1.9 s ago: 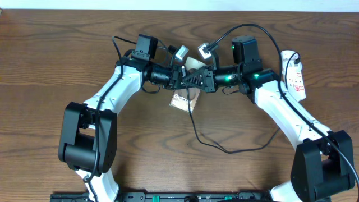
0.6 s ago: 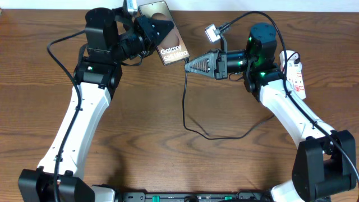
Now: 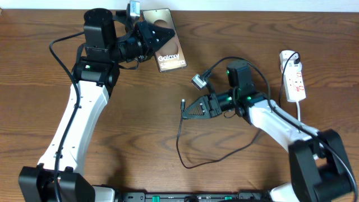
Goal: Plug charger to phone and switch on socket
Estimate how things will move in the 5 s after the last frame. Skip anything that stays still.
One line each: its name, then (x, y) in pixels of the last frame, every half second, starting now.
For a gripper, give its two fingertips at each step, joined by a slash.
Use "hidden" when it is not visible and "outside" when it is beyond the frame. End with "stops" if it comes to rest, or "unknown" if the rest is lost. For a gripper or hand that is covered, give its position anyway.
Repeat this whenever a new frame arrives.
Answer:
Galaxy smartphone: (164, 40) (187, 58) (194, 52) (183, 63) (188, 85) (179, 91) (174, 91) (167, 92) (165, 94) (165, 76) (158, 52)
black charger cable: (218, 160) (215, 160) (215, 156) (215, 154) (214, 155) (215, 157) (220, 158) (220, 158) (219, 153) (224, 150) (225, 149)
robot's left gripper: (174, 32)/(174, 31) (198, 53)/(198, 52) (205, 46)/(205, 46) (192, 53)/(193, 52) (197, 86)/(198, 86) (184, 86)/(185, 86) (175, 84)/(176, 84) (167, 86)/(168, 85) (165, 89)/(166, 89) (170, 79)/(171, 79) (166, 42)/(166, 42)
robot's right gripper: (183, 115)/(183, 115) (192, 131)/(192, 131) (190, 116)/(190, 116) (190, 112)/(190, 112) (191, 96)/(191, 96) (193, 101)/(201, 98) (196, 108)/(211, 109) (182, 102)/(192, 106) (174, 90)/(176, 92) (181, 81)/(181, 81) (185, 85)/(185, 85)

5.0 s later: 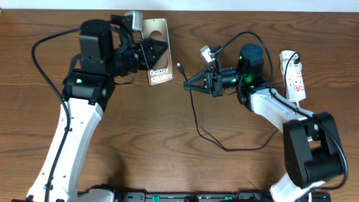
Galaxy smartphone: (158, 52) (164, 68) (183, 84) (182, 84) (182, 83) (181, 81) (178, 73) (161, 56) (167, 53) (169, 64) (168, 64)
black charger cable: (225, 149) (221, 144) (219, 142) (218, 142) (218, 143) (217, 143) (217, 142) (217, 145) (214, 149) stops
robot's left gripper: (166, 42)/(166, 42) (174, 63)/(175, 63) (193, 80)/(194, 80) (193, 80)/(194, 80) (193, 80)/(194, 80) (193, 80)/(193, 80) (192, 66)/(192, 66) (165, 43)/(166, 43) (176, 46)/(176, 46) (177, 55)/(177, 54) (178, 54)/(178, 54)
robot's right gripper: (185, 85)/(185, 85) (188, 84)/(188, 84) (185, 82)/(185, 82) (185, 82)/(184, 81) (184, 80)/(184, 80) (183, 80)/(183, 80) (187, 78)/(187, 78) (192, 103)/(192, 103) (187, 110)/(187, 110) (183, 109)/(183, 109) (179, 111)/(179, 111)

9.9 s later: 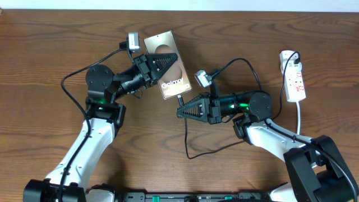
robot's left gripper: (176, 57)/(177, 56) (177, 57)/(177, 57) (178, 60)/(178, 60) (176, 58)/(176, 58) (176, 60)/(177, 59) (176, 60)/(177, 59) (176, 59)/(176, 59) (176, 58)/(176, 58) (176, 58)/(177, 58) (179, 59)/(180, 59) (181, 63)/(181, 63)

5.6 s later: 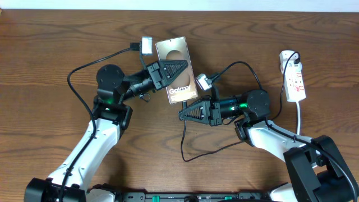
Galaxy smartphone: (177, 70) (179, 73) (181, 74) (181, 73) (187, 86) (184, 88) (184, 89) (185, 90) (186, 91) (190, 91) (192, 92)
black charger cable: (211, 153) (211, 153) (211, 153) (212, 153) (212, 154) (211, 154) (211, 154) (211, 154) (211, 154) (214, 153) (217, 173)
robot's left gripper: (188, 64)/(188, 64) (191, 68)/(191, 69) (193, 70)/(193, 70) (193, 68)/(193, 68) (195, 75)/(195, 75) (194, 84)/(194, 84) (194, 86)/(194, 87) (194, 86)/(194, 87) (180, 74)/(182, 77) (148, 58)/(152, 59) (148, 58)/(151, 59)
robot's right gripper: (180, 115)/(180, 115) (181, 118)/(181, 118) (184, 117)/(184, 117) (184, 115)/(184, 115) (184, 108)/(182, 105) (187, 96)/(183, 86) (186, 102)/(184, 96) (185, 99)/(185, 99) (189, 102)/(189, 102) (193, 100)/(193, 100) (194, 100)/(194, 100)

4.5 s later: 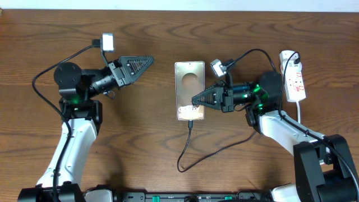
Galaxy smartphone: (190, 91) (192, 92) (195, 93) (197, 95) (199, 95) stops
black charger cable: (214, 153) (217, 173) (226, 176) (233, 177) (233, 177) (234, 177) (235, 177) (236, 177) stops
robot's right gripper: (193, 100)/(193, 100) (194, 100)/(194, 100) (197, 99)/(197, 99) (197, 102)/(197, 102) (199, 101)/(199, 101) (202, 100)/(203, 100) (203, 100)/(205, 100) (200, 97)/(208, 99) (196, 92)/(213, 95) (198, 94)/(216, 98) (207, 93)/(224, 92)

